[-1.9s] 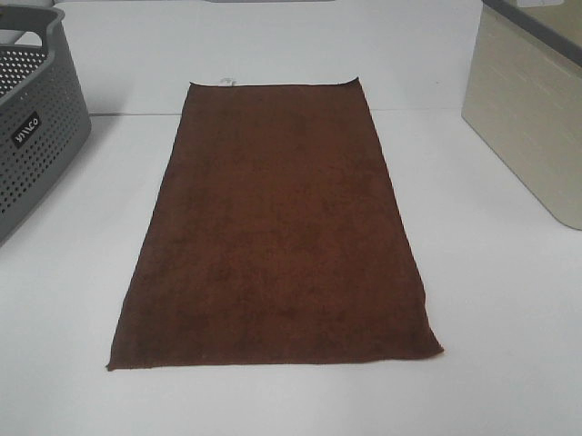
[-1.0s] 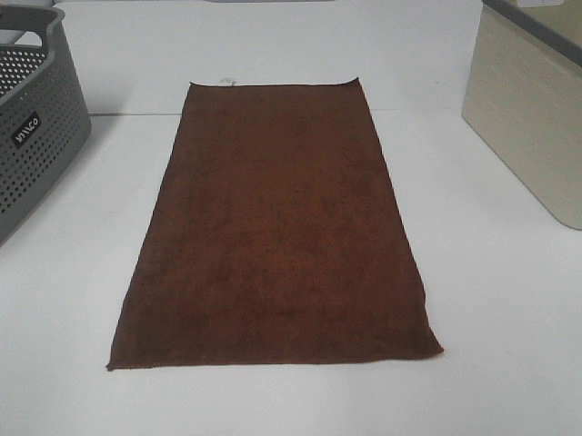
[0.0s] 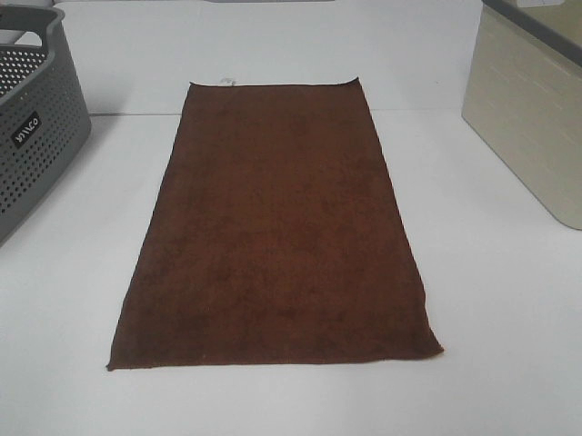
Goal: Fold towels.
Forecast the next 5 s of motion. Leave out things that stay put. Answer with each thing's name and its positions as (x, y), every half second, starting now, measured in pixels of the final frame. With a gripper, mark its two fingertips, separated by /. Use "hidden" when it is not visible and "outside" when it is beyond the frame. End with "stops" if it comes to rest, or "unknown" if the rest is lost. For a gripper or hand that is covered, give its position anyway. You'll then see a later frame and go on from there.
left gripper: outside outside outside outside outside outside (65, 276)/(17, 303) (112, 288)/(72, 312) (137, 293)/(110, 311) (156, 296)/(144, 307) (167, 296)/(163, 304)
right gripper: outside outside outside outside outside outside (497, 262)/(572, 292) (436, 274)/(505, 303) (418, 286)/(465, 308) (410, 298)/(431, 311) (404, 306)/(409, 314)

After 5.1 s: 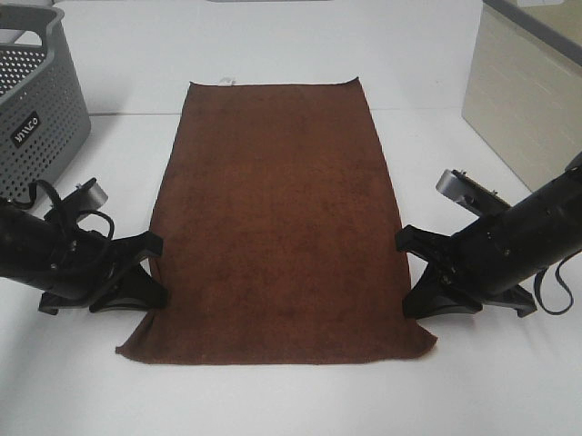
brown towel: (276, 233) (269, 252) (271, 282) (266, 276) (260, 232) (259, 198) (261, 179) (263, 168) stops
left gripper: (166, 295)/(163, 303) (142, 326)/(138, 335) (120, 377)/(115, 389) (121, 348)/(117, 359) (139, 240)/(134, 248) (159, 156)/(155, 162) (175, 115)/(170, 121) (180, 108)/(172, 114) (187, 109)/(158, 119) (188, 122)/(147, 134) (181, 144)/(136, 159)
right gripper: (404, 306)/(408, 314) (420, 312)/(424, 321) (446, 376)/(451, 388) (445, 338)/(451, 349) (405, 234)/(410, 243) (374, 158)/(379, 164) (363, 117)/(368, 123) (359, 108)/(368, 114) (349, 106)/(378, 114) (342, 119)/(383, 131) (342, 142)/(385, 158)

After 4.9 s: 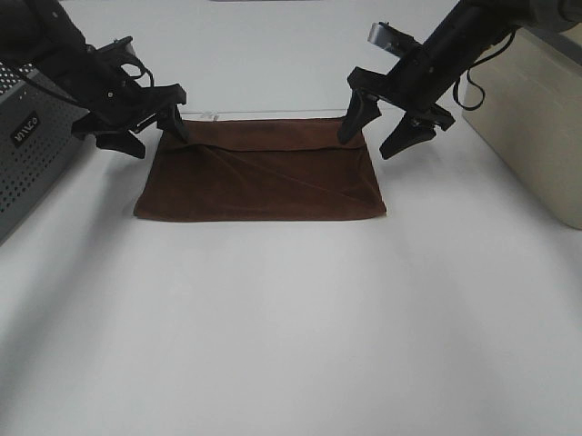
brown towel: (262, 171) (262, 171) (262, 171) (262, 171) (262, 171) (261, 182) (260, 206) (255, 237) (252, 225) (253, 201) (253, 200)
left gripper: (186, 142)/(144, 155) (167, 151)/(118, 169) (164, 173)/(114, 189) (166, 181)/(116, 197) (170, 186)/(133, 196) (160, 204)/(137, 209) (137, 231)/(122, 234) (112, 264)/(104, 267) (119, 227)/(110, 229) (134, 175)/(127, 178) (151, 173)/(130, 180)
right gripper: (340, 142)/(383, 156) (347, 144)/(390, 165) (353, 161)/(397, 182) (352, 178)/(396, 198) (351, 188)/(385, 200) (361, 205)/(384, 209) (378, 233)/(392, 236) (390, 272)/(397, 274) (381, 234)/(388, 236) (371, 181)/(378, 184) (356, 186)/(382, 195)

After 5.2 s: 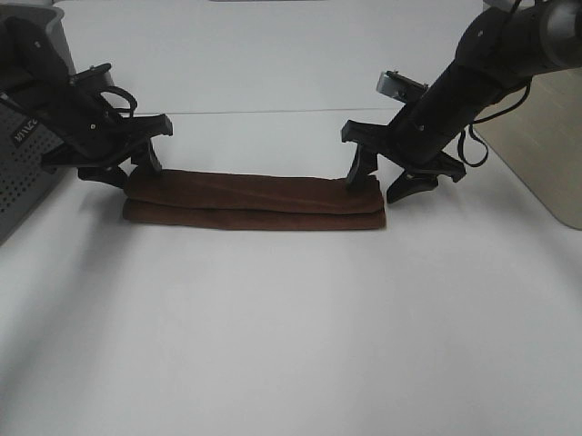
brown towel: (254, 202) (254, 202) (254, 202) (216, 195) (205, 191) (235, 194) (242, 197) (246, 199) (249, 199) (257, 201) (261, 203)
left gripper: (158, 176)/(126, 186) (168, 180)/(114, 197) (164, 190)/(141, 197) (128, 165)/(120, 167) (152, 144)/(144, 145) (229, 139)/(219, 141) (240, 106)/(217, 118) (229, 81)/(197, 98) (188, 75)/(157, 91) (183, 84)/(151, 99) (171, 96)/(136, 106)
right gripper: (349, 186)/(389, 201) (349, 173)/(401, 187) (350, 174)/(403, 188) (351, 182)/(404, 196) (354, 170)/(409, 185) (354, 142)/(411, 159) (337, 132)/(391, 156) (292, 140)/(340, 170) (227, 173)/(267, 207) (266, 172)/(307, 203) (324, 138)/(374, 163)

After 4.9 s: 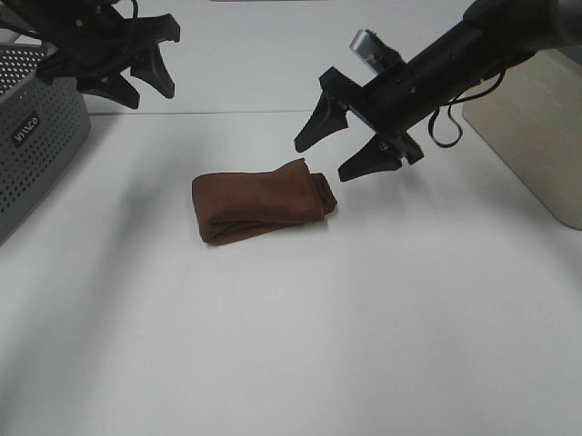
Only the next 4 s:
right gripper: (297, 149)/(342, 178) (397, 106)/(462, 123) (505, 113)/(570, 126) outside outside outside outside outside outside

